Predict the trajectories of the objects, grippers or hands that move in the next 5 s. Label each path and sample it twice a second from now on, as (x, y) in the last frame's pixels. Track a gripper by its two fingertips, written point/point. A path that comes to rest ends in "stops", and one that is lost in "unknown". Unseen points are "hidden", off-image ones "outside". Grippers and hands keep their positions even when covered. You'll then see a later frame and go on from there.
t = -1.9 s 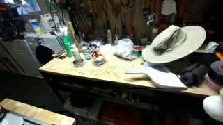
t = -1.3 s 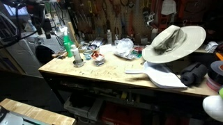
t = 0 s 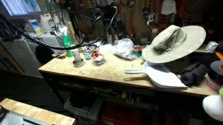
beige wide-brimmed hat: (174, 44) (174, 44) (174, 44) (174, 44) (174, 44) (174, 44) (174, 44) (174, 44) (174, 44) (174, 44) (178, 38)
gripper: (120, 39)/(111, 35) (123, 39)/(114, 35) (126, 38)/(117, 34) (145, 41)/(136, 37) (161, 45)/(152, 39) (165, 45)/(157, 39) (164, 44)/(155, 38) (164, 44)/(155, 38) (167, 44)/(159, 39) (166, 41)/(164, 39) (168, 34)/(168, 34)

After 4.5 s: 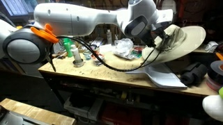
beige wide-brimmed hat: (174, 44) (178, 38) (182, 29) (182, 21) (176, 16) (165, 16) (153, 19) (140, 23) (135, 26) (132, 28) (129, 33)
gripper: (166, 40)/(164, 39) (169, 34)/(168, 33) (170, 24)/(169, 24) (169, 15)/(169, 15) (165, 7)/(165, 7) (155, 7)/(154, 7) (145, 11)/(144, 11) (132, 14)/(132, 13) (126, 16)/(126, 15) (125, 18)/(124, 17) (124, 22)/(123, 21)

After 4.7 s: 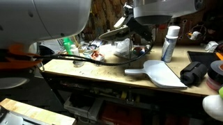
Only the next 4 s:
beige wide-brimmed hat: (131, 29) (128, 35) (126, 43) (126, 49) (126, 54) stops
gripper: (125, 18)/(124, 18) (124, 25)/(124, 24) (125, 35)/(124, 35) (126, 43)/(126, 43) (130, 47)/(127, 44) (137, 40)/(126, 34) (134, 37)/(119, 32) (126, 35)/(109, 31) (132, 33)/(115, 31)

